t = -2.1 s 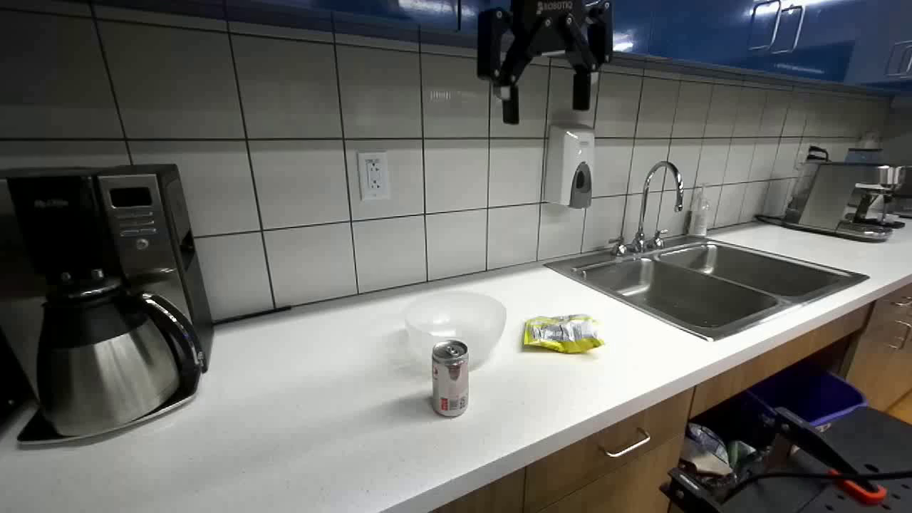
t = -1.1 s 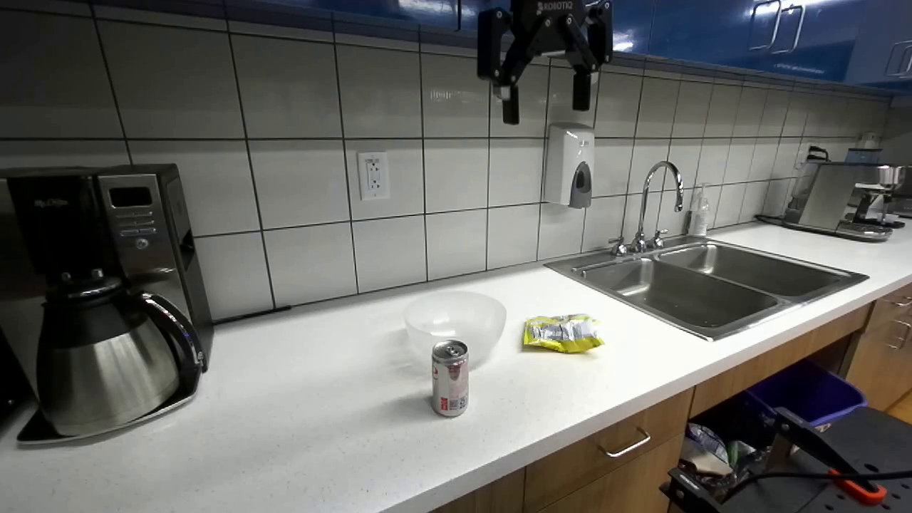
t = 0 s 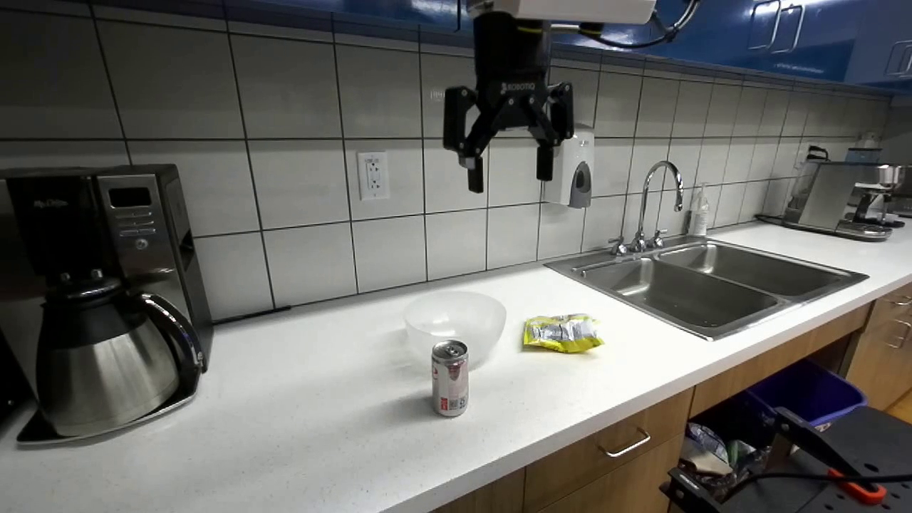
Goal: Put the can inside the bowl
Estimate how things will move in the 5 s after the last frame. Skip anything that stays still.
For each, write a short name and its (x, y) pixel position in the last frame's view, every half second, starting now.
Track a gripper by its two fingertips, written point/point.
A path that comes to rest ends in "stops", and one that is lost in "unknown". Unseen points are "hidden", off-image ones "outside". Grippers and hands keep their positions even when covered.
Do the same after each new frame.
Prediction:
gripper: (540, 178)/(480, 190) (499, 230)/(435, 244) (477, 257)/(410, 271) (469, 286)/(404, 300) (458, 304)/(395, 317) (458, 316)/(397, 329) (480, 322)/(422, 334) (483, 330)/(427, 342) (484, 335)/(429, 347) (484, 342)/(430, 354) (486, 352)/(432, 363)

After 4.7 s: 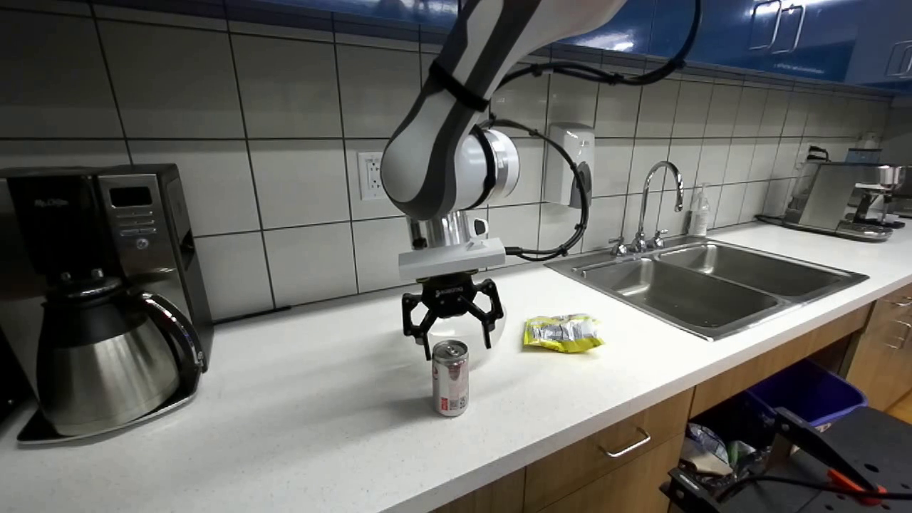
silver soda can: (450, 378) (450, 378) (450, 378) (453, 378) (444, 361) (423, 331) (434, 288) (482, 268) (504, 271) (494, 273) (485, 280)
gripper: (485, 345)/(432, 357) (486, 354)/(432, 365) (484, 354)/(430, 366) (474, 360)/(437, 368) (464, 360)/(427, 368) (434, 328)/(393, 335) (449, 267)/(407, 272) (508, 243)/(470, 248) (534, 271)/(500, 276) (517, 272)/(485, 276) (503, 268)/(473, 272)

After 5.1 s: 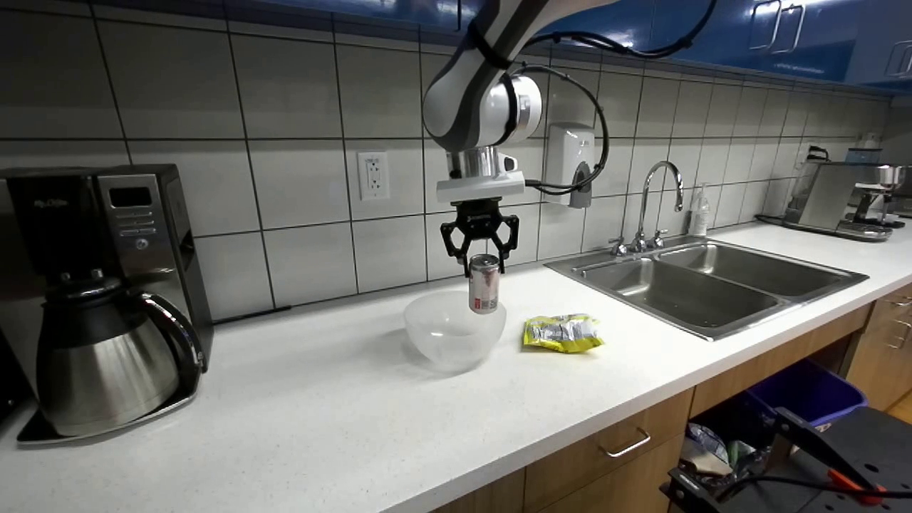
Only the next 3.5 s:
silver soda can: (483, 284) (480, 300) (476, 317) (475, 322) stops
gripper: (501, 272)/(470, 276) (493, 288)/(463, 293) (493, 307)/(464, 312) (491, 309)/(461, 314) (495, 306)/(452, 313) (495, 285)/(450, 291) (529, 278)/(476, 285) (578, 297)/(515, 306)

